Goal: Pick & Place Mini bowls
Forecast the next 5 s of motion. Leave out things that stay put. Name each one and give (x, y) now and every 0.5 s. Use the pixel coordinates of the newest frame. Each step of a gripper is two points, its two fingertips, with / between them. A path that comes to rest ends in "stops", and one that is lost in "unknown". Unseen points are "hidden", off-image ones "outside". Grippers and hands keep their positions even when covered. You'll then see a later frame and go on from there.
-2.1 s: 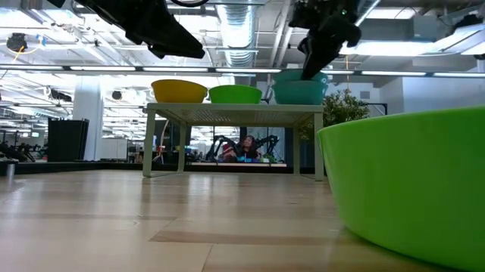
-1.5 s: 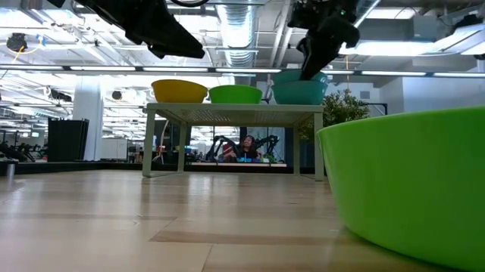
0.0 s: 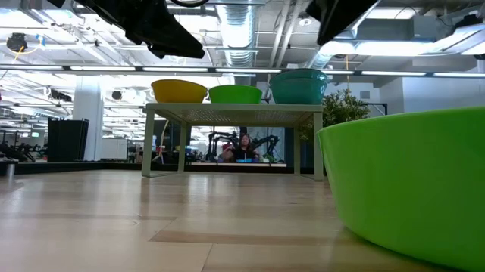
green bowl: (426, 184) (426, 184) (426, 184) (426, 184) (426, 184) (435, 183) (441, 174) (384, 81) (295, 3) (250, 16) (246, 51)
robot's left gripper: (202, 53)/(200, 48) (202, 53)/(200, 49) (202, 53)/(200, 48) (203, 51)/(201, 46) (203, 51)/(202, 45) (203, 51)/(201, 45) (203, 51)/(201, 45) (203, 51)/(202, 45) (203, 49)/(200, 43) (198, 41)/(193, 35) (198, 41)/(193, 35)
robot's right gripper: (325, 40)/(321, 43) (360, 53)/(353, 60) (360, 71)/(352, 81) (389, 96)/(366, 116) (416, 105)/(385, 126) (422, 174)/(393, 183) (395, 174)/(393, 174) (343, 99)/(343, 99) (276, 2)/(276, 2) (249, 18)/(249, 18) (252, 48)/(252, 48)

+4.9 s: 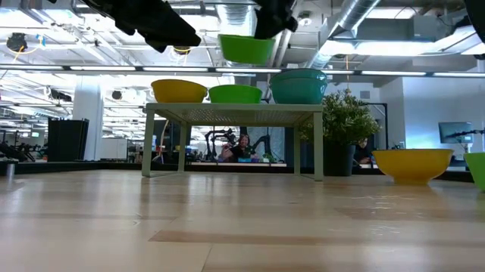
green bowl: (246, 49) (246, 59) (242, 65) (241, 78) (239, 86) (238, 89) stops
robot's left gripper: (198, 41)/(193, 35) (198, 41)/(193, 35) (198, 41)/(193, 35) (197, 42)/(192, 36) (197, 42)/(192, 36) (197, 42)/(192, 36) (197, 42)/(192, 36) (197, 42)/(192, 36) (196, 40)/(190, 33) (183, 26)/(174, 18) (189, 31)/(183, 23)
robot's right gripper: (254, 47)/(254, 47) (253, 59)/(253, 59) (249, 65)/(249, 65) (246, 77)/(246, 78) (247, 82)/(249, 83) (249, 85)/(251, 86) (241, 58)/(242, 59) (267, 8)/(266, 11) outside outside outside

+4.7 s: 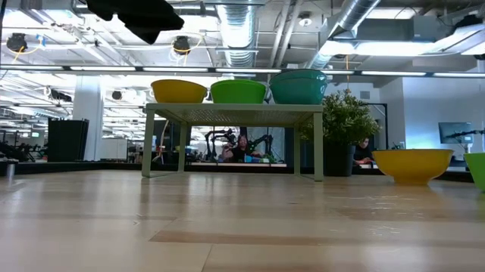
yellow bowl: (412, 165) (412, 165) (412, 165) (412, 165) (413, 163) (385, 136) (316, 107) (275, 103) (252, 102) (238, 110) (218, 89)
robot's left gripper: (181, 25)/(172, 15) (196, 32)/(191, 24) (200, 34)/(196, 26) (200, 34)/(196, 26) (200, 34)/(196, 26) (200, 33)/(196, 26) (205, 1)/outside (231, 59)/(214, 51) (232, 87)/(222, 84) (224, 95)/(223, 95) (190, 89)/(190, 89)
robot's right gripper: outside (367, 17)/(364, 21) (394, 100)/(390, 104) (406, 155)/(407, 153) (406, 160)/(406, 160) (399, 129)/(398, 130) (341, 68)/(341, 68) (304, 94)/(303, 94) (287, 83)/(284, 83) (275, 78)/(267, 80) (325, 43)/(310, 49)

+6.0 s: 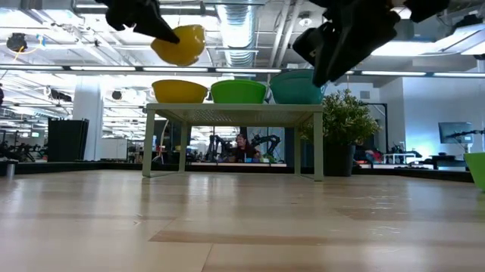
yellow bowl: (179, 45) (180, 66) (180, 80) stops
teal bowl: hidden hidden hidden hidden hidden hidden hidden hidden hidden (105, 138) (118, 147)
robot's left gripper: (177, 39)/(177, 39) (178, 72)/(178, 72) (177, 75)/(176, 75) (179, 74)/(177, 75) (184, 58)/(181, 59) (144, 57)/(135, 50) outside outside outside (67, 141)/(68, 140) (103, 148)/(104, 147)
robot's right gripper: (329, 78)/(317, 83) (325, 79)/(314, 84) (325, 78)/(313, 84) (325, 78)/(313, 84) (323, 77)/(312, 83) (323, 76)/(312, 82) (322, 76)/(311, 82) (318, 73)/(307, 79) (304, 63)/(293, 68) (275, 27)/(263, 29) (220, 76)/(209, 71)

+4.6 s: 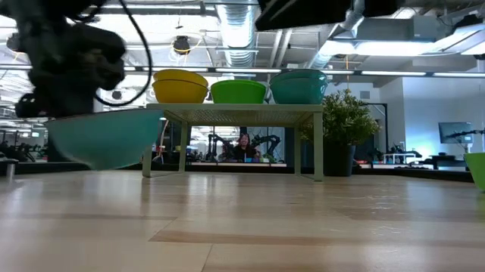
teal bowl: (105, 138) (120, 149) (121, 150) (125, 147) (129, 144) (134, 143) (143, 147) (154, 131) (161, 137) (162, 148) (157, 154)
robot's left gripper: (91, 140)/(91, 139) (104, 147)/(105, 147) (105, 147)/(106, 147) (110, 147)/(111, 146) (113, 144)/(114, 143) (117, 143)/(120, 140) (124, 136)/(131, 129) (133, 110)/(139, 102) (133, 115)/(139, 107) (136, 114)/(141, 106) (141, 110)/(146, 101)
robot's right gripper: (272, 25)/(259, 27) (201, 84)/(191, 79) (162, 118)/(153, 112) (177, 128)/(167, 121) (180, 129)/(168, 122) (176, 127)/(174, 126) (186, 133)/(185, 133) (194, 119)/(194, 119) (199, 119)/(199, 119) (205, 121)/(204, 121) (209, 151)/(203, 149)

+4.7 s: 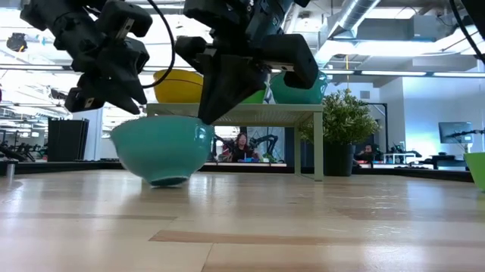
teal bowl: (162, 149) (153, 158) (155, 159) (155, 159) (181, 140) (246, 58) (288, 46) (299, 58) (296, 71) (297, 74) (299, 76)
robot's left gripper: (138, 112)/(144, 104) (143, 108)/(148, 100) (143, 107)/(148, 99) (145, 105)/(150, 97) (146, 105)/(151, 96) (150, 93)/(151, 84) (158, 50)/(153, 39) (162, 47)/(158, 35) (162, 46)/(159, 34) stops
robot's right gripper: (206, 121)/(203, 121) (202, 145)/(197, 143) (202, 148)/(194, 145) (191, 154)/(178, 147) (211, 152)/(210, 151) (267, 52)/(266, 52) (304, 14)/(304, 14) (307, 62)/(306, 62) (303, 74)/(302, 74) (309, 75)/(308, 75) (309, 76)/(306, 75)

